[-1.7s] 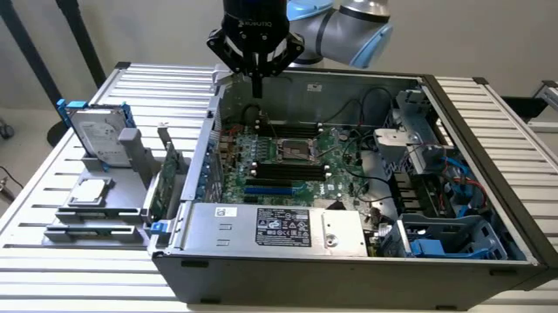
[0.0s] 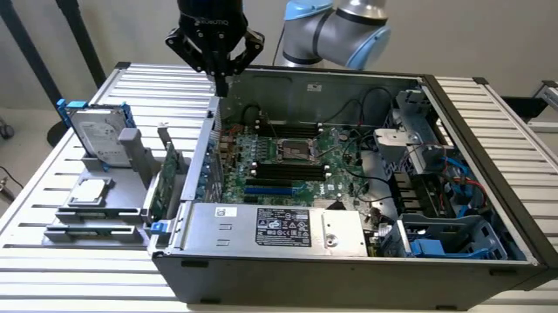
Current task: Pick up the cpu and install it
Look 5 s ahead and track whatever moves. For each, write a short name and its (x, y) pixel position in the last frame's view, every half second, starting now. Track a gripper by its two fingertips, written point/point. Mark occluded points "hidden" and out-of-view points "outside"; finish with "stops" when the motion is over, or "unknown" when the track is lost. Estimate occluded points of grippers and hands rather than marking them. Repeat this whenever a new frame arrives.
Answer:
gripper: (224, 94)/(224, 94) (209, 94)/(209, 94) (194, 94)/(194, 94) (179, 95)/(179, 95) (165, 95)/(164, 95) (150, 96)/(150, 96) (135, 97)/(135, 97) (121, 99)/(121, 99) (107, 101)/(106, 101) (92, 103)/(92, 103) (78, 105)/(78, 105)

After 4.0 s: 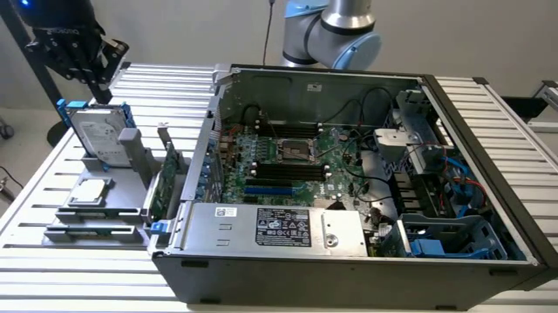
gripper: (107, 101)/(106, 101) (92, 103)/(92, 103) (78, 105)/(78, 105) (64, 107)/(63, 107) (59, 108)/(58, 108) (58, 108)/(58, 108) (58, 108)/(58, 108) (59, 109)/(58, 109) (65, 113)/(55, 113) (70, 119)/(46, 118) (72, 125)/(40, 123)

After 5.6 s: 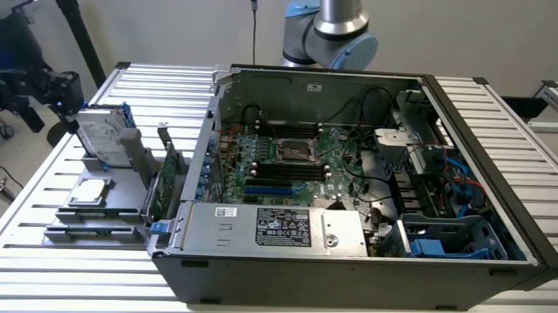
gripper: (74, 131)/(41, 130) (76, 134)/(43, 134) (78, 135)/(44, 137) (79, 137)/(45, 140) (79, 141)/(46, 144) (81, 146)/(48, 149) (84, 150)/(51, 154) (86, 154)/(54, 158) (88, 158)/(56, 161) (89, 162)/(59, 164) (91, 166)/(62, 167)

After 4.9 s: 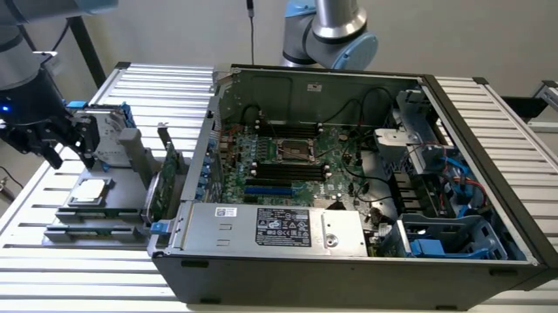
gripper: (91, 165)/(61, 166) (94, 168)/(63, 169) (98, 171)/(62, 172) (100, 175)/(64, 175) (100, 175)/(64, 176) (100, 176)/(65, 177) (100, 177)/(65, 178) (102, 180)/(66, 181) (103, 182)/(68, 183) stops

